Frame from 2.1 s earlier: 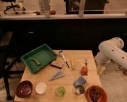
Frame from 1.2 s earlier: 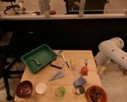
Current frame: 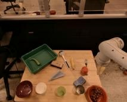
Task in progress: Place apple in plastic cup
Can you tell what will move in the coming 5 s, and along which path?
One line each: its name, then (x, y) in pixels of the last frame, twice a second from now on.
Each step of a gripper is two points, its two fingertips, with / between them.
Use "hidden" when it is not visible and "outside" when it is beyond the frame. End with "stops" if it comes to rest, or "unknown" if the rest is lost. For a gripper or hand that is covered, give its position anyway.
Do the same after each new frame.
robot's right gripper: (98, 74)/(94, 60) (98, 74)/(94, 60) (98, 74)/(94, 60) (98, 74)/(94, 59) (101, 71)/(89, 60) (101, 68)/(86, 60) (100, 67)/(86, 60) (100, 65)/(85, 61) (98, 65)/(84, 61) (96, 66)/(83, 63) (93, 66)/(79, 64)

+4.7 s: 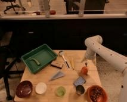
robot's right gripper: (95, 66)/(81, 63) (92, 66)/(79, 65) (92, 68)/(79, 66) (92, 69)/(80, 66) (92, 70)/(80, 67) (92, 71)/(80, 68) (92, 72)/(80, 69) (92, 72)/(80, 69) (92, 72)/(80, 69) (91, 72)/(81, 69) (87, 71)/(85, 70)

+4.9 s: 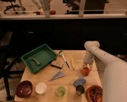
red apple: (86, 71) (86, 71) (86, 70) (85, 69) (81, 70) (77, 71) (76, 72) (75, 73) (74, 74) (72, 76) (67, 79)
robot's right gripper: (87, 71)/(84, 70) (86, 70)/(85, 70) (86, 70)/(85, 70) (85, 69)/(84, 69) (81, 69)/(80, 69) (77, 71)/(76, 71) (74, 73)/(73, 73) (74, 73)/(73, 73) (73, 73)/(72, 73) (72, 75)/(71, 75) (66, 79)/(65, 79)

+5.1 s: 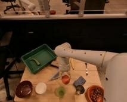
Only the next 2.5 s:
red apple: (66, 79) (65, 80) (65, 81) (64, 82) (62, 85) (62, 88)
robot's right gripper: (66, 79)/(65, 79) (64, 80)/(63, 80) (65, 80)/(64, 80) (64, 81)/(63, 81) (62, 84)/(61, 85) (61, 87)/(60, 88)

